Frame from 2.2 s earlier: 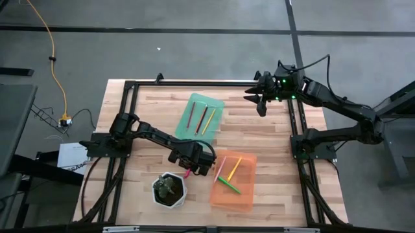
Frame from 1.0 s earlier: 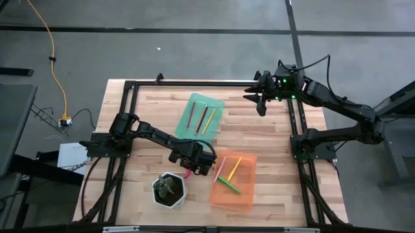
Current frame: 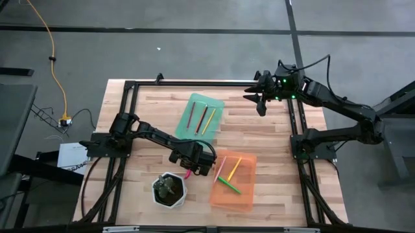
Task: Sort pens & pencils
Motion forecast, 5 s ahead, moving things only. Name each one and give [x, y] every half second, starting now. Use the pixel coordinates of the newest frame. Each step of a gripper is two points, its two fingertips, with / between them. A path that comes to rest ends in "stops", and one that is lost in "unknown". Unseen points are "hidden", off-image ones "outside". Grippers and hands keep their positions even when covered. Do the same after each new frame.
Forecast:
bright pink marker: [192, 166] [193, 164] [198, 161] [209, 159] [222, 161] [227, 167] [231, 168] [235, 167] stops
robot's left gripper: [190, 167]/[191, 168] [191, 166]/[193, 167] [195, 161]/[196, 162] [208, 156]/[210, 157] [223, 162]/[225, 163] [225, 166]/[226, 167] [227, 166]/[229, 168] [224, 154]/[228, 159] [191, 114]/[194, 119] [152, 102]/[154, 106] [147, 118]/[147, 120]
robot's right gripper: [243, 97]/[244, 92] [243, 97]/[244, 92] [243, 97]/[244, 92] [243, 97]/[244, 92] [243, 97]/[244, 92] [243, 97]/[244, 92] [243, 97]/[244, 92] [243, 96]/[244, 92] [260, 76]/[262, 72] [291, 81]/[290, 76] [342, 84]/[338, 79]

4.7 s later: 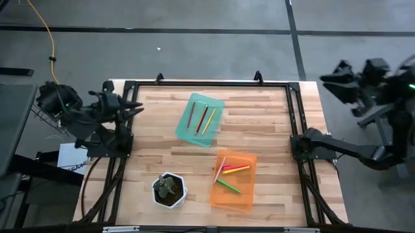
robot's left gripper: [144, 104]/[145, 107] [142, 127]/[142, 129] [112, 139]/[112, 140] [102, 141]/[102, 141] [108, 152]/[108, 152] [119, 162]/[119, 162] [123, 167]/[123, 167] [135, 176]/[135, 177] [142, 176]/[142, 176] stops
robot's right gripper: [316, 82]/[313, 77] [350, 83]/[346, 79] [344, 81]/[341, 78] [342, 76]/[340, 74] [344, 71]/[342, 69] [342, 71]/[340, 70] [340, 73]/[339, 71] [339, 74]/[338, 72] [340, 73]/[339, 71] [340, 72]/[339, 71] [338, 91]/[335, 88]

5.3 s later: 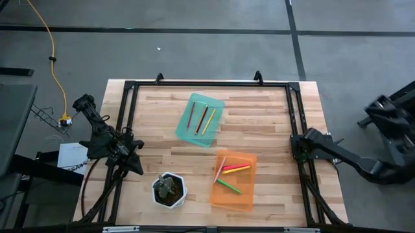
robot's right gripper: [364, 111]/[360, 105] [405, 122]/[405, 114] [355, 90]/[359, 86] [315, 78]/[319, 75] [294, 81]/[298, 79] [288, 85]/[292, 82] [280, 91]/[283, 88] [266, 110]/[267, 106] [264, 137]/[262, 132] [268, 152]/[265, 147] [267, 150]/[264, 146]

